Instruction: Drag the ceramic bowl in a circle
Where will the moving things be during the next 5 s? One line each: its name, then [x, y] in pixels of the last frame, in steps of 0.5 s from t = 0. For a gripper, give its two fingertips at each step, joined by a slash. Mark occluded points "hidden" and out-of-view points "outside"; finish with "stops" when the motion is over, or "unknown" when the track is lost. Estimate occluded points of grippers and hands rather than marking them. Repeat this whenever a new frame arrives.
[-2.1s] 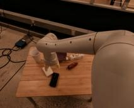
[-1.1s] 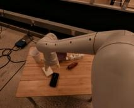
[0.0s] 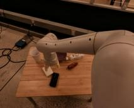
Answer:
purple ceramic bowl: [61, 56] [61, 56] hidden hidden hidden hidden hidden hidden hidden [61, 62] [65, 60]
robot's right gripper: [47, 71]/[60, 70] [49, 67]/[61, 64] [48, 63]/[59, 58] [49, 62]/[58, 57] [49, 62]/[57, 56] [51, 61]/[56, 58] [53, 60]/[53, 60] [50, 61]/[50, 61] [49, 65]/[49, 65] [54, 66]/[55, 66] [58, 63]/[59, 62]

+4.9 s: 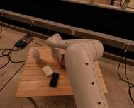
purple ceramic bowl: [65, 60] hidden hidden hidden [63, 64] [66, 61] hidden hidden [54, 61] [59, 62] [66, 63]
robot's right gripper: [58, 63]/[59, 63] [55, 60]/[56, 60] [47, 61]/[48, 60] [43, 66]/[44, 66] [52, 68]/[53, 68] [58, 65]/[59, 64] [58, 60]/[59, 60] [52, 58]/[53, 58] [46, 63]/[46, 63] [49, 68]/[49, 67] [58, 66]/[59, 66]

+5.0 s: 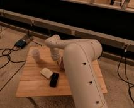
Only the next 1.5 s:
robot's right gripper: [58, 66]/[59, 66] [58, 61]/[59, 61] stops

